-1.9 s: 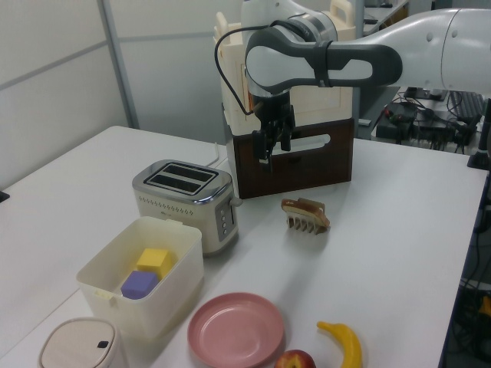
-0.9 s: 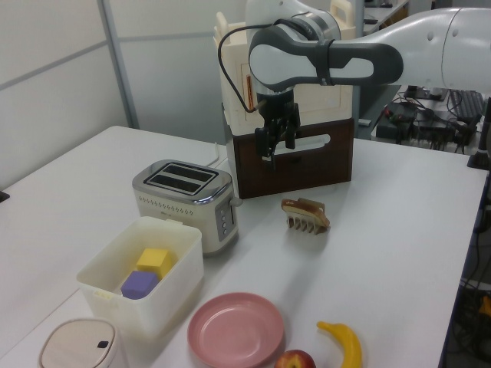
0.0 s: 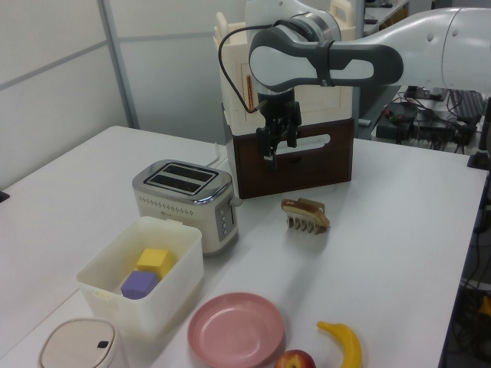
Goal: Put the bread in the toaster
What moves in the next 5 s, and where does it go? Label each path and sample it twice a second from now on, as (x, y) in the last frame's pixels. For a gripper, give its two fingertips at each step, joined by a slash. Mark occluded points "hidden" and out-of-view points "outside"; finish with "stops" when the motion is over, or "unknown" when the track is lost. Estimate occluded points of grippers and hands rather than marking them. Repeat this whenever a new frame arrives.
slice of bread: (305, 216) (305, 216) (305, 216) (305, 216) (305, 216) (305, 216) (305, 216) (304, 214) (301, 204) (291, 185) (272, 165)
gripper: (292, 147)/(273, 167) (300, 148)/(281, 167) (306, 163)/(288, 183) (306, 181)/(289, 202) (304, 191)/(292, 208) (305, 197)/(295, 212) (303, 203)/(299, 209) (302, 201)/(299, 205) (299, 189)/(296, 193) (293, 172)/(291, 174) (269, 157)/(268, 158)

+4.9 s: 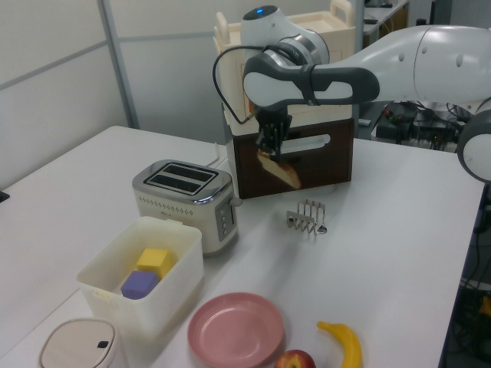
slice of bread: (278, 169) (249, 154) (219, 138) (199, 136) (187, 145) (186, 155) (186, 158) (186, 163) (180, 176) stops
gripper: (277, 159)/(276, 160) (248, 148)/(246, 149) (218, 127)/(217, 127) (196, 122)/(194, 122) (187, 134)/(185, 134) (191, 151)/(190, 151) (193, 158)/(192, 159) (198, 162)/(192, 164) (206, 158)/(191, 164) (208, 157)/(188, 165) (201, 164)/(176, 176)

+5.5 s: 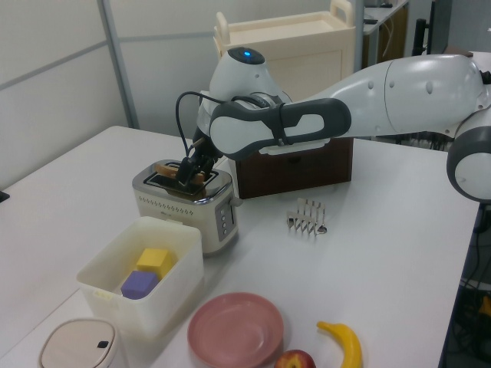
slice of bread: (180, 176) (180, 176) (182, 173) (185, 166) (186, 158) (183, 157) (184, 153) (187, 151) (193, 161) (190, 166) (182, 174)
gripper: (205, 172)/(183, 188) (197, 165)/(181, 178) (195, 167)/(182, 177) (195, 161)/(190, 164) (192, 149)/(191, 150) (191, 148)/(190, 149) (190, 140)/(189, 140) (191, 135)/(189, 136) (198, 151)/(197, 151) (203, 149)/(193, 153) (215, 139)/(189, 149)

